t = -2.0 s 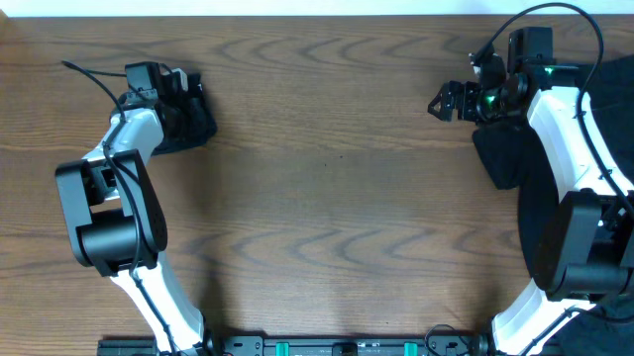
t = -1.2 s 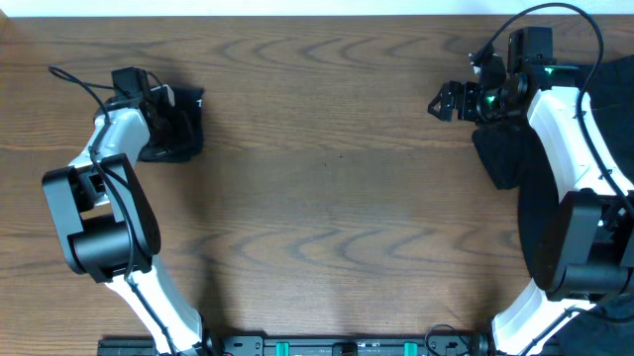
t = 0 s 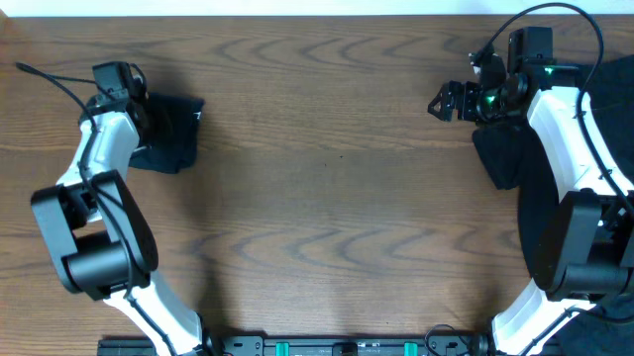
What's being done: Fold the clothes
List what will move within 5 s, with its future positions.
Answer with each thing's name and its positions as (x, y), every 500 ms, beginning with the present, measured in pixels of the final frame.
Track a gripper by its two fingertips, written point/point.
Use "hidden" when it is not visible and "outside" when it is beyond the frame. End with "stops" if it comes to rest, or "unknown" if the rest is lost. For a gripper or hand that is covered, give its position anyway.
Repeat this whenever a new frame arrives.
small folded dark garment: (160, 132) (160, 132) (166, 132) (170, 138) stops
robot's left gripper: (152, 134)/(155, 134) (163, 147)/(165, 146) (175, 145)/(177, 144) (179, 153)/(181, 153) (176, 156)/(178, 156) (167, 134)/(178, 132) (163, 130)/(209, 122) stops
robot's right gripper: (431, 107)/(471, 115) (431, 107)/(471, 115) (431, 107)/(471, 115) (431, 107)/(471, 115) (431, 107)/(471, 115) (431, 107)/(471, 115) (431, 107)/(471, 115) (431, 107)/(471, 115) (427, 108)/(466, 116) (366, 113)/(412, 94) (431, 146)/(497, 102)

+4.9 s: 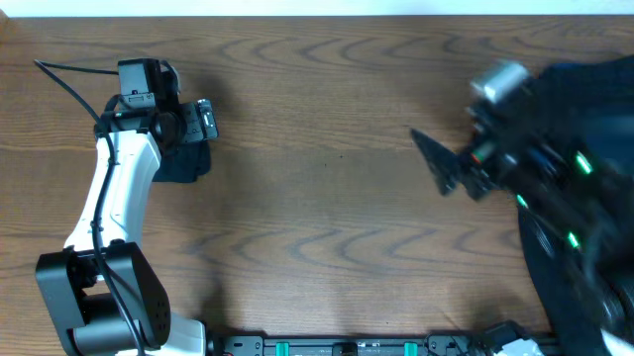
robot's left gripper: (163, 130)/(209, 122) (163, 130)/(209, 122) (163, 130)/(209, 122) (163, 130)/(209, 122) (163, 130)/(209, 122) (163, 130)/(209, 122) (163, 130)/(209, 122) (151, 127)/(201, 119) (131, 161)/(191, 154) (156, 195)/(209, 189) (168, 201)/(219, 198)
robot's right gripper: (414, 129)/(478, 84) (438, 185)/(498, 155) (439, 204)/(494, 184) (451, 202)/(505, 192) (456, 201)/(510, 193) stops

